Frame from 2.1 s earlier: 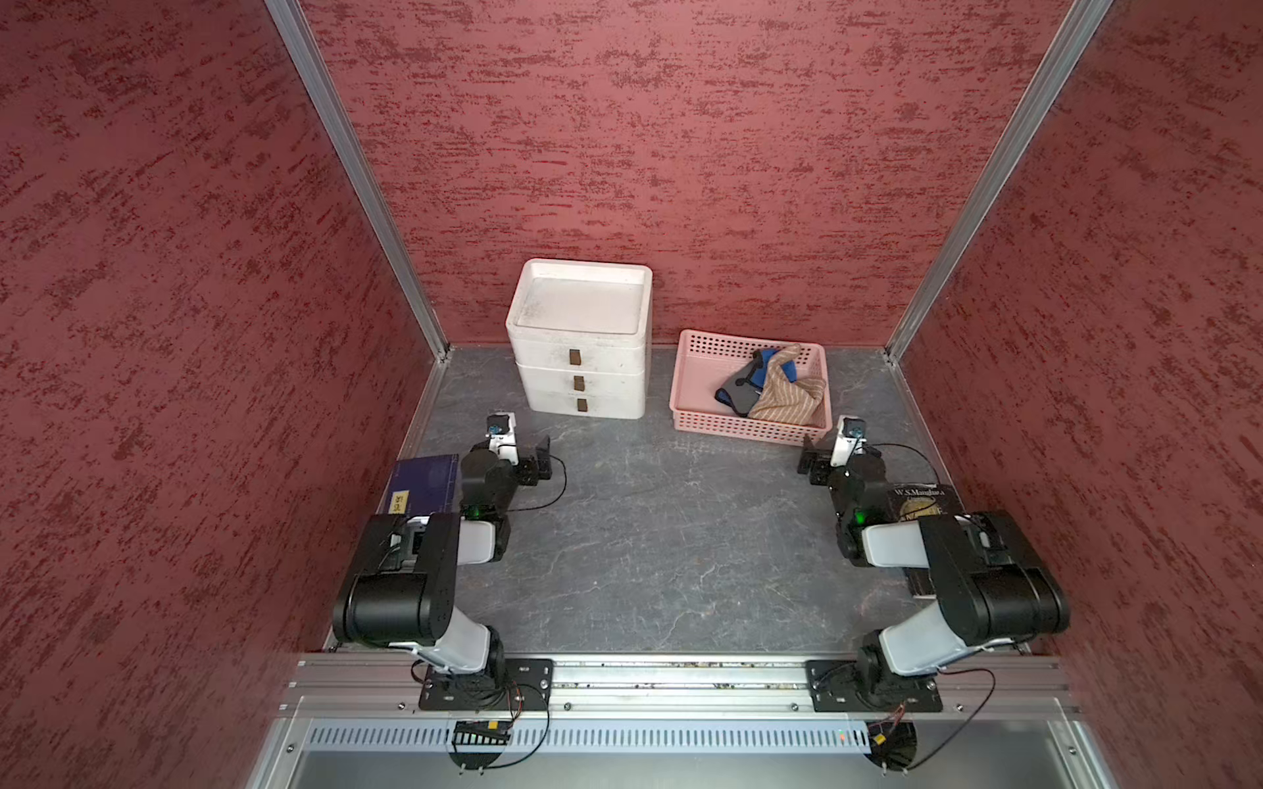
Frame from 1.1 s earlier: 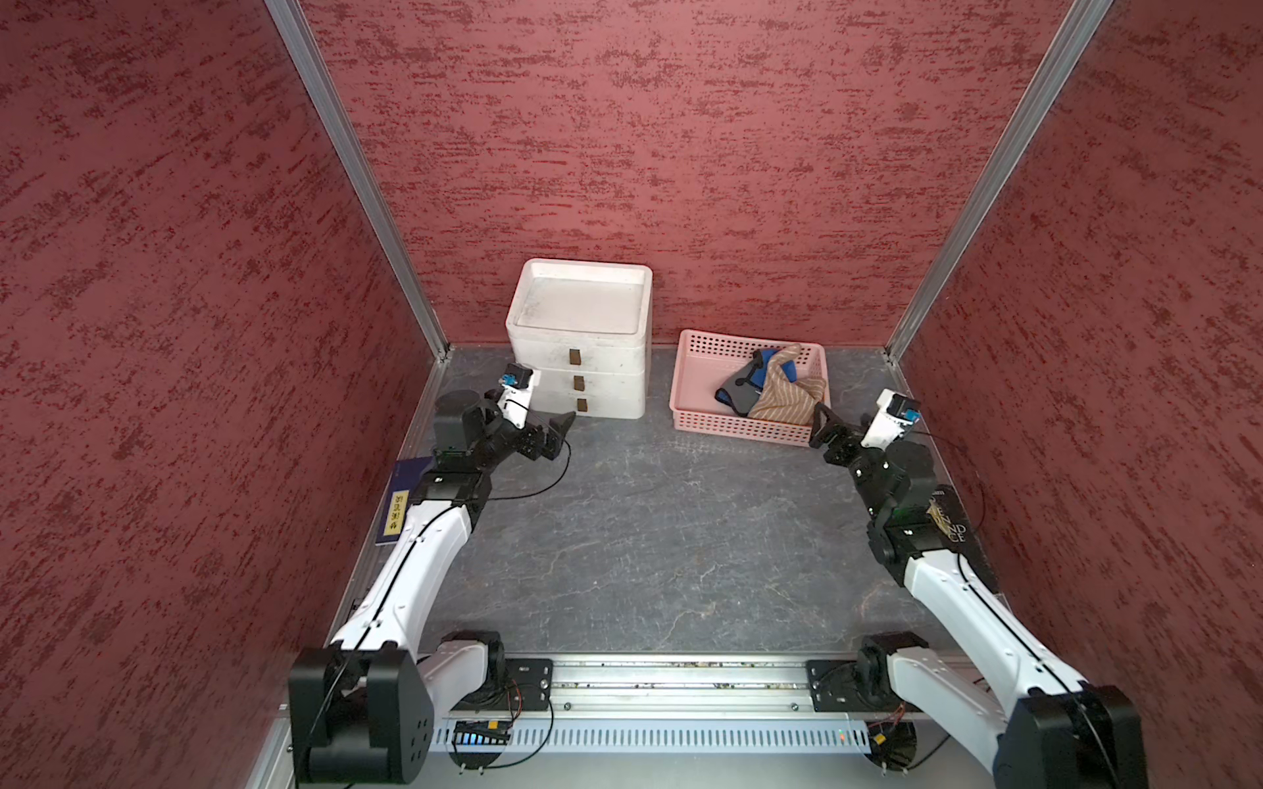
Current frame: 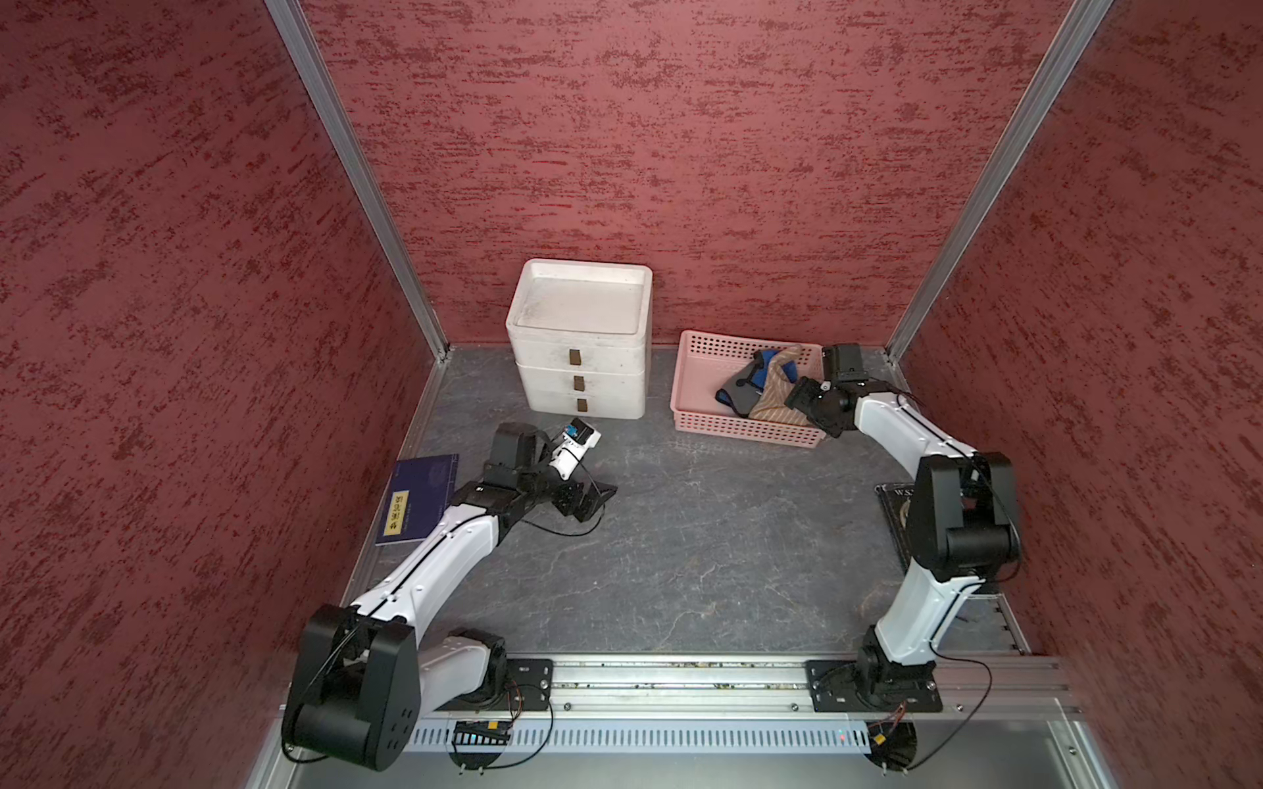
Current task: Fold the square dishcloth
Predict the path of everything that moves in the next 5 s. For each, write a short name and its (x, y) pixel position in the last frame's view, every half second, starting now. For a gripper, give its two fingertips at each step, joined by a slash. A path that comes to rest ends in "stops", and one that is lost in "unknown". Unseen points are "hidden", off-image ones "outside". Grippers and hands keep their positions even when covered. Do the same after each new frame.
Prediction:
tan striped dishcloth: (785, 391) (785, 391) (781, 385) (738, 393) (677, 454) (662, 485) (647, 509) (606, 550) (624, 537) (620, 554) (622, 582)
robot's left gripper: (583, 460)/(614, 489) (582, 464)/(613, 495) (579, 459)/(611, 491) (583, 458)/(611, 497) (624, 476)/(642, 525) (638, 489)/(643, 508) (617, 498)/(617, 498) (607, 524)/(607, 524) (605, 524)/(605, 524) (595, 539)/(596, 540) (574, 587)/(574, 595)
robot's right gripper: (793, 399)/(823, 418) (794, 401)/(810, 412) (798, 374)/(799, 374) (750, 361)/(751, 361) (692, 443)/(693, 443) (662, 467)/(664, 468) (673, 469)/(700, 470) (637, 565)/(681, 532) (611, 583)/(653, 547) (654, 551)/(654, 550) (669, 591)/(670, 590)

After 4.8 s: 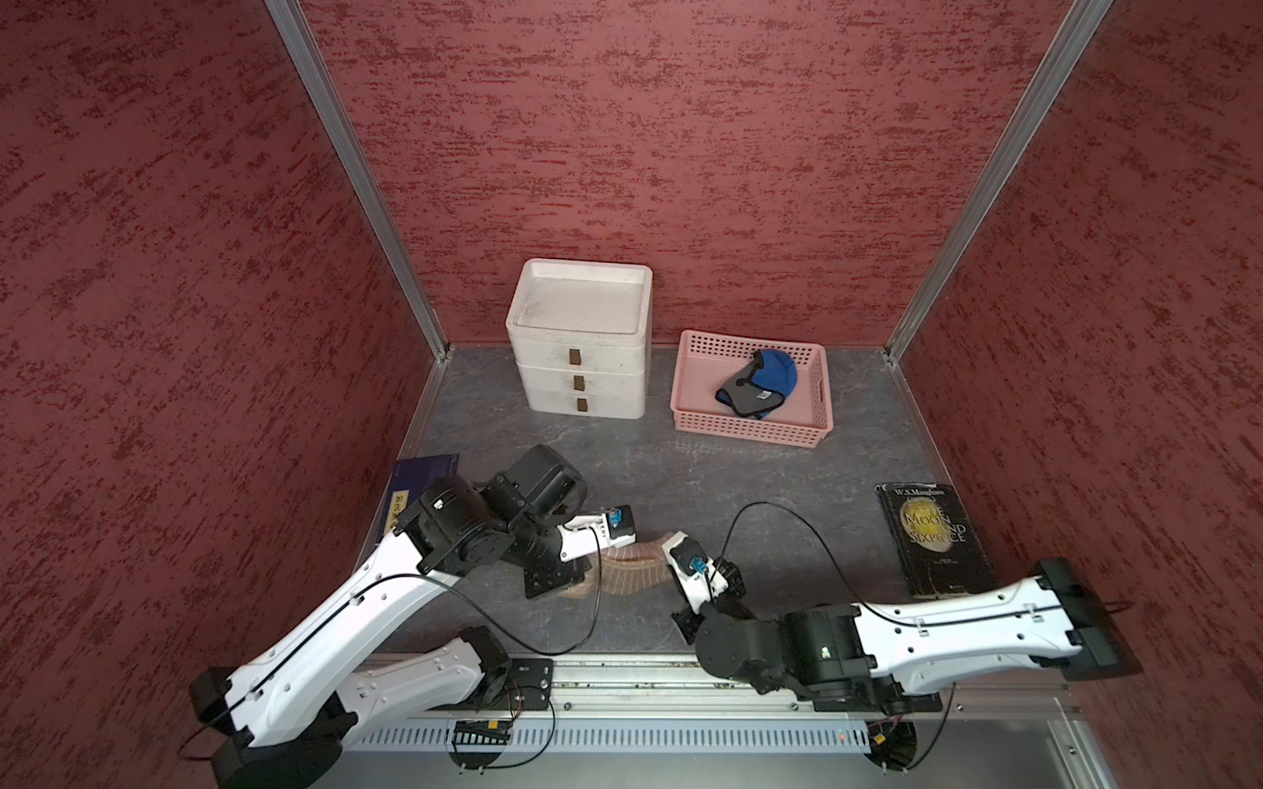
tan striped dishcloth: (620, 568) (624, 598) (634, 559) (637, 550) (636, 545) (638, 544) (639, 546) (636, 541) (634, 534) (634, 527) (634, 521)
robot's left gripper: (586, 565)/(586, 566) (578, 573)/(578, 574) (581, 478)/(588, 501) (575, 477)/(588, 521) (568, 597)/(563, 634) (575, 596)/(571, 621) (569, 602)/(569, 602) (563, 569)/(563, 569) (570, 535)/(570, 535) (584, 494)/(584, 494) (591, 470)/(593, 476)
robot's right gripper: (667, 561)/(668, 560) (692, 557)/(693, 556) (674, 507)/(698, 496) (679, 502)/(711, 492) (679, 611)/(709, 591) (692, 618)/(702, 611) (707, 618)/(708, 617) (694, 601)/(696, 600) (698, 562)/(699, 561) (704, 543)/(706, 542) (698, 530)/(721, 522)

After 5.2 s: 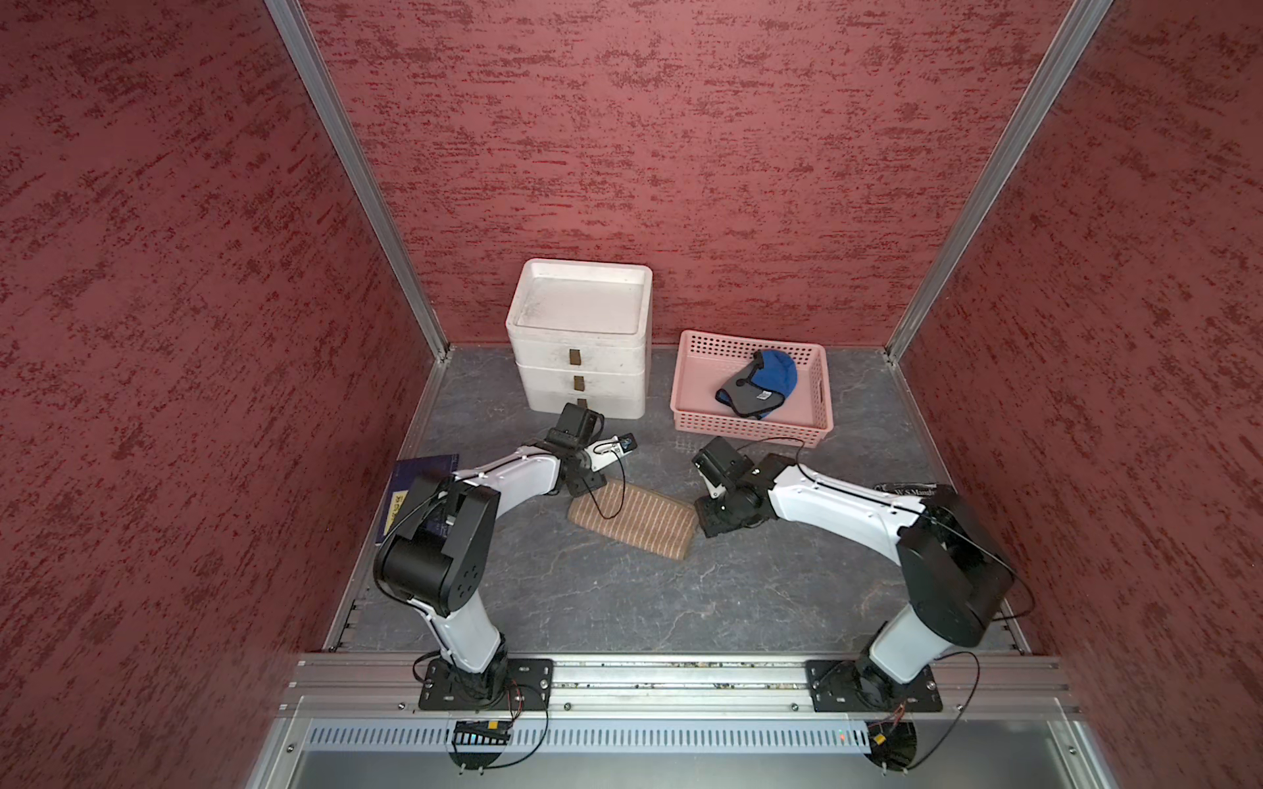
tan striped dishcloth: (634, 519) (630, 513) (634, 517) (640, 526) (644, 525) (648, 525) (651, 527) (653, 529) (653, 531) (659, 533) (669, 533)
robot's left gripper: (585, 450)/(595, 478) (576, 459)/(590, 489) (579, 460)/(593, 488) (607, 446)/(620, 481) (583, 451)/(602, 484) (603, 457)/(616, 482) (612, 454)/(624, 482) (603, 426)/(622, 459) (608, 513)/(615, 560) (650, 582)/(641, 627) (655, 572)/(651, 598)
robot's right gripper: (703, 523)/(727, 516) (659, 523)/(674, 519) (664, 535)/(671, 535) (657, 576)/(665, 573) (640, 526)/(644, 526) (654, 548)/(656, 548) (616, 571)/(616, 571) (612, 554)/(620, 554) (629, 490)/(635, 491) (638, 494)/(647, 496) (642, 495)/(657, 497)

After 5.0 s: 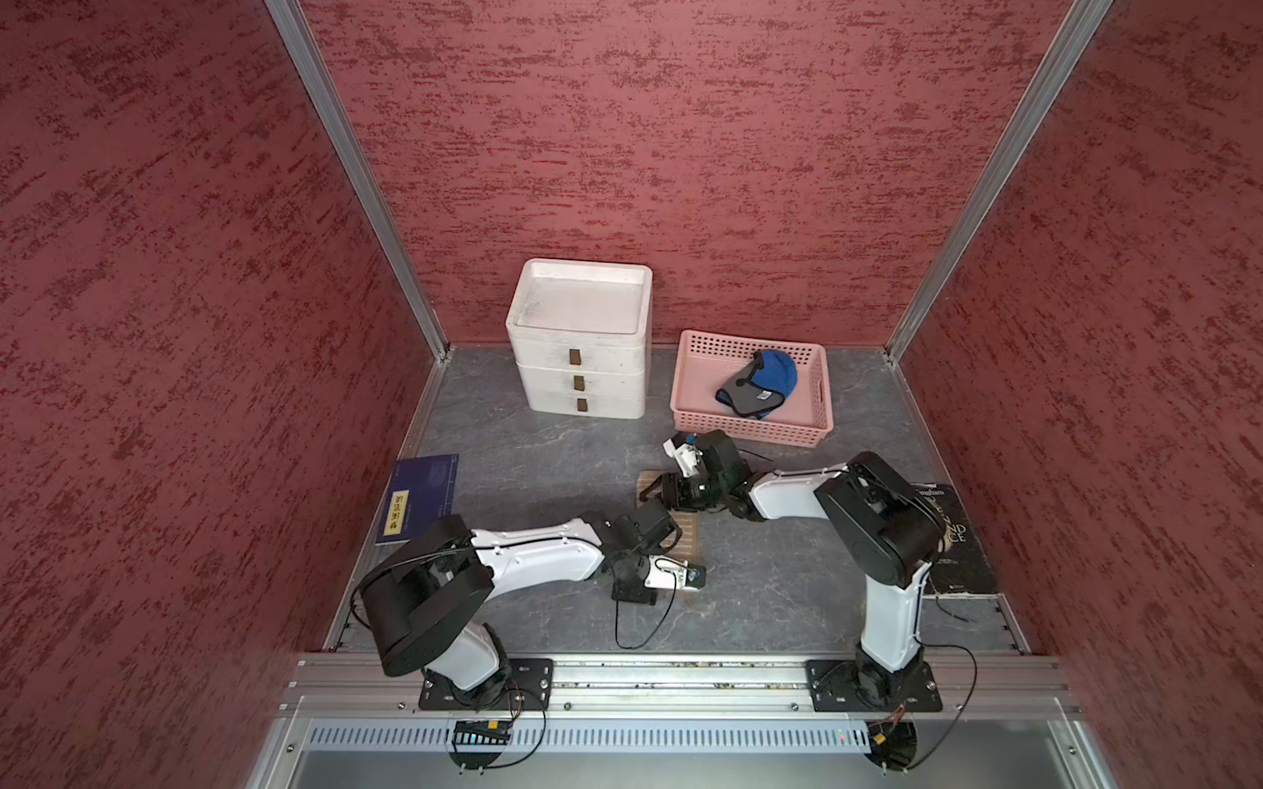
robot's left gripper: (655, 572)/(651, 598) (639, 582)/(638, 590) (630, 589)/(629, 593) (628, 585)/(627, 588) (643, 538)/(643, 541) (657, 507)/(657, 513) (655, 485)/(656, 491) (667, 475)/(670, 488) (645, 431)/(657, 461) (643, 489)/(651, 516) (647, 483)/(656, 512)
robot's right gripper: (642, 495)/(657, 497) (645, 525)/(661, 523) (643, 546)/(656, 544) (653, 557)/(653, 556) (677, 518)/(677, 518) (676, 531)/(677, 531) (690, 531)/(690, 531) (710, 519)/(712, 520) (677, 531)/(678, 532) (669, 547)/(669, 547) (668, 525)/(668, 525)

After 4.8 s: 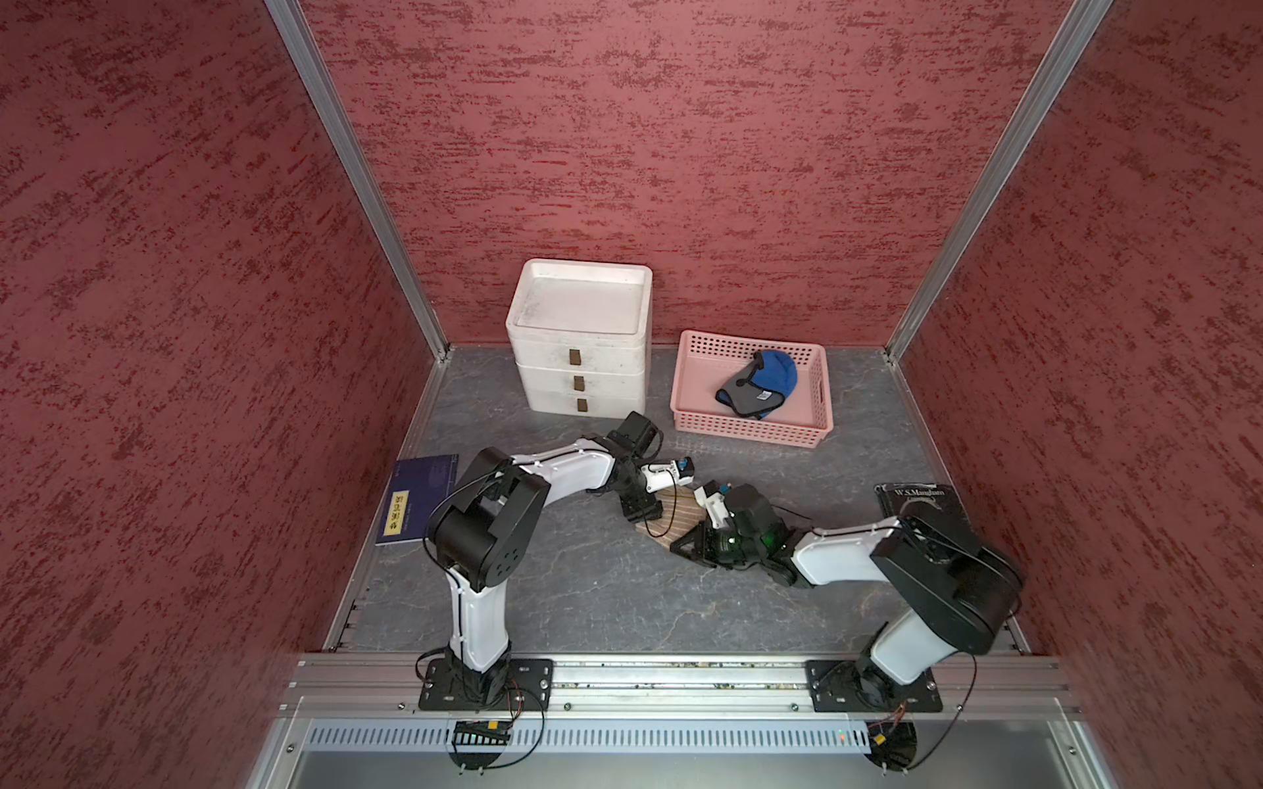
tan striped dishcloth: (671, 519) (674, 515) (678, 521) (670, 521) (588, 500) stops
grey and blue dishcloth: (756, 383) (756, 383) (756, 383) (756, 383) (756, 383) (756, 383) (753, 387) (751, 388) (749, 388) (751, 387) (731, 369)
robot's left gripper: (649, 490)/(657, 516) (637, 445)/(650, 476) (661, 494)/(669, 525) (667, 495)/(673, 525) (571, 478)/(583, 505) (591, 446)/(613, 482) (596, 458)/(618, 491) (588, 466)/(610, 502) (587, 471)/(608, 508) (586, 474)/(606, 512) (614, 450)/(635, 491)
robot's right gripper: (671, 547)/(671, 547) (673, 526)/(674, 526) (709, 488)/(726, 497) (771, 494)/(799, 510) (760, 386)/(795, 402) (749, 375)/(783, 388) (756, 384)/(775, 391) (764, 378)/(783, 384) (762, 372)/(791, 381) (775, 366)/(777, 367) (744, 353)/(745, 353)

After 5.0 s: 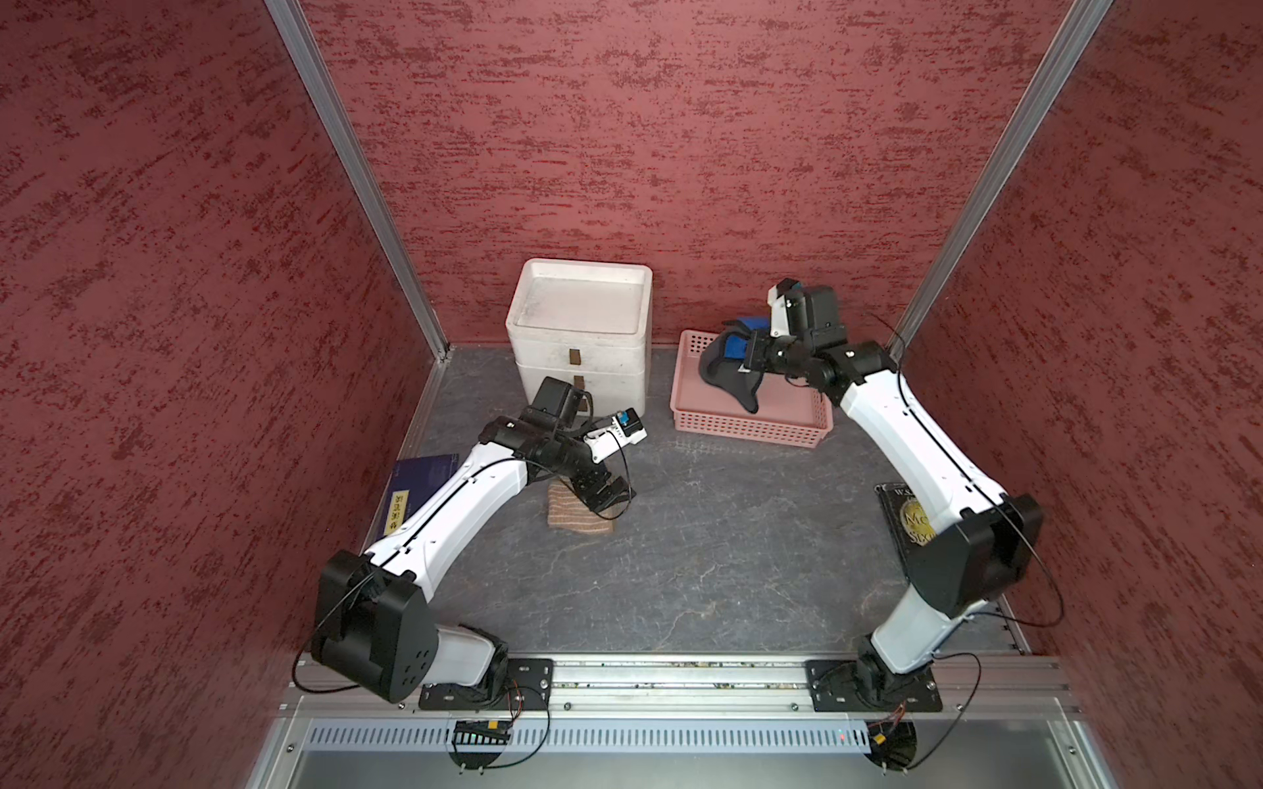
grey and blue dishcloth: (734, 363) (691, 460) (665, 497) (683, 527) (677, 527) (675, 523) (688, 519) (696, 515) (706, 517) (719, 518) (722, 519)
robot's left gripper: (611, 453)/(632, 495) (657, 458)/(666, 496) (607, 466)/(618, 502) (617, 512)/(623, 546) (591, 481)/(601, 514) (577, 481)/(589, 516) (614, 516)/(617, 557) (654, 525)/(659, 569) (665, 547)/(663, 586) (684, 540)/(678, 569) (679, 559)/(679, 559)
robot's right gripper: (748, 347)/(750, 348) (707, 435)/(708, 435) (686, 465)/(687, 465) (746, 504)/(781, 506) (664, 595)/(694, 574) (656, 597)/(672, 584) (704, 572)/(706, 571) (721, 539)/(722, 539) (745, 518)/(747, 518) (774, 531)/(776, 531) (778, 528)/(780, 528)

